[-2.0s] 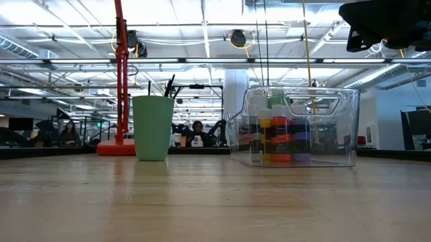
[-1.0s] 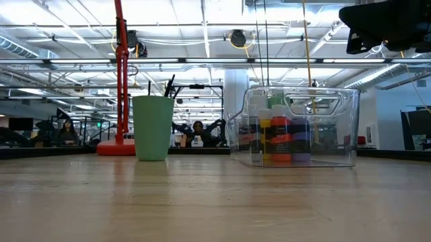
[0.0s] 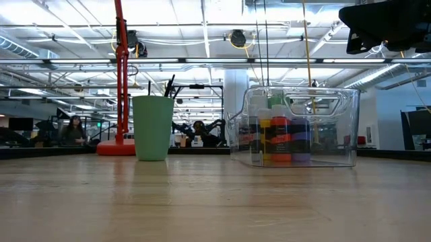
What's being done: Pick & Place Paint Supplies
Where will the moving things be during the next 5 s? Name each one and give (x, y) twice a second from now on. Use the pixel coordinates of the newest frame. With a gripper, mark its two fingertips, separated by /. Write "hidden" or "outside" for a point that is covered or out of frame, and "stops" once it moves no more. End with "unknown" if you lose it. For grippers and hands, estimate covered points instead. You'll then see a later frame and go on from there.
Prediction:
dark green paint bottle: hidden hidden (233, 9) (249, 76) (261, 127) (261, 130) (275, 142) (289, 152) stops
robot's left gripper: outside outside outside (252, 51)/(254, 46) (254, 111)/(258, 110) (258, 112)/(262, 111) (267, 97)/(276, 94) (232, 76)/(232, 73) outside (49, 22)/(49, 22) outside

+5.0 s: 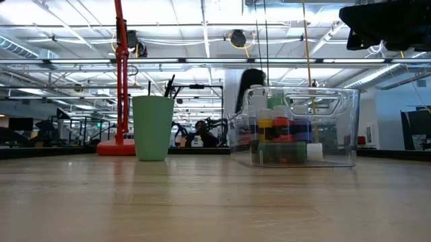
white paint bottle with black and red label: hidden hidden hidden hidden hidden hidden hidden (212, 17) (235, 58) (272, 127) (272, 129)
robot's left gripper: outside outside outside outside outside outside outside (134, 9)/outside (262, 32)/(266, 25) (273, 103)/(277, 100) (268, 112)/(272, 110)

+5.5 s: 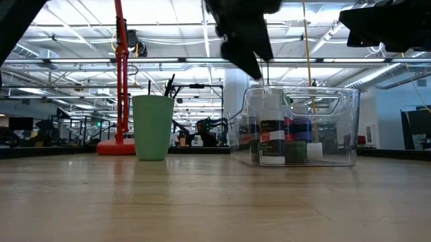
robot's left gripper: (260, 81)/(268, 65) (139, 30)/(130, 17) (63, 10)/(62, 9) (73, 21)/(72, 20) (19, 47)/(14, 44) outside outside outside outside outside outside

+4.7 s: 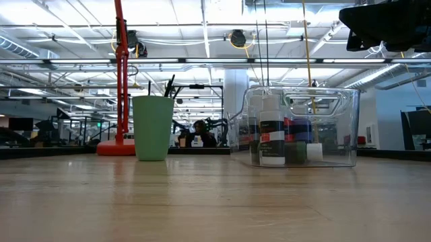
white paint bottle with black stripes: hidden (82, 8) (167, 44) (275, 89) (288, 119) (286, 129) stops
robot's left gripper: outside outside outside (294, 60)/(297, 55) (289, 93)/(292, 90) (289, 103)/(292, 100) (287, 93)/(292, 86) (143, 6)/outside (14, 5)/outside outside outside
robot's right gripper: (345, 8)/(345, 8) (345, 8)/(345, 8) (346, 9)/(345, 10) outside stops

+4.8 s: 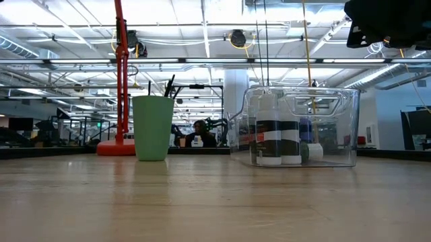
dark blue paint bottle: hidden hidden hidden hidden hidden hidden hidden (275, 24) (319, 97) (314, 124) (312, 129)
robot's left gripper: outside outside outside outside outside outside outside outside (332, 74)/(336, 68) (326, 105)/(331, 101) (324, 114)/(332, 109)
robot's right gripper: (352, 1)/(351, 1) (352, 1)/(351, 1) (352, 1)/(351, 1) outside (340, 5)/(339, 5) (340, 5)/(339, 5) (340, 5)/(339, 5) outside outside outside outside

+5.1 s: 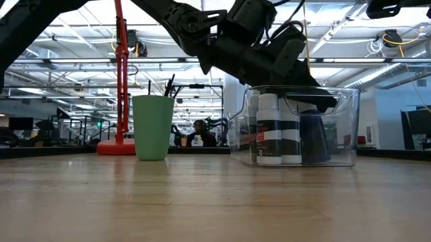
robot's left gripper: (324, 114)/(332, 109) (266, 38)/(265, 19) (144, 4)/(144, 3) (122, 45)/(122, 45) (113, 22)/(113, 21) (114, 53)/(114, 53) (108, 74)/(108, 74) (109, 80)/(109, 80) stops
robot's right gripper: outside outside outside (330, 18)/(330, 18) (339, 31)/(339, 31) (330, 45)/(330, 46) (334, 35)/(334, 35) (334, 50)/(334, 50) stops

